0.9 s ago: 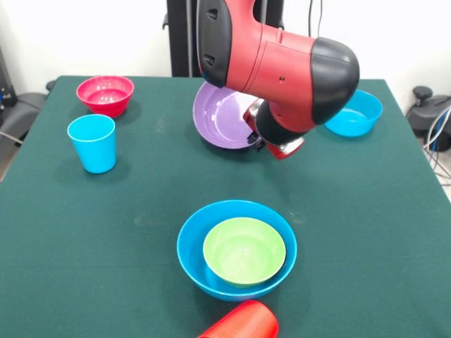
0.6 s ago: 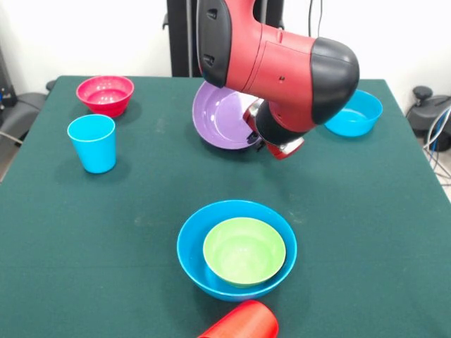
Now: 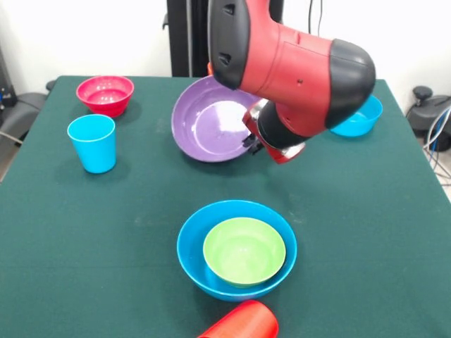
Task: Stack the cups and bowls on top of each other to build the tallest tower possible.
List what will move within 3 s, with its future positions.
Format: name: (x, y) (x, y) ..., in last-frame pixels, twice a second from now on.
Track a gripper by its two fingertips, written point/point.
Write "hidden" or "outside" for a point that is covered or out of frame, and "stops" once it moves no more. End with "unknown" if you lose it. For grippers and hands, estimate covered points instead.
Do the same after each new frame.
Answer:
purple bowl: (216, 118) (231, 130) (207, 140) (169, 103) (159, 52) (150, 47) (144, 91)
robot gripper: (242, 144)/(249, 152) (254, 160)/(262, 169) (228, 170)/(237, 180) (194, 134)/(203, 146) (183, 82)/(192, 98) (176, 77)/(186, 95) (169, 124)/(180, 141)

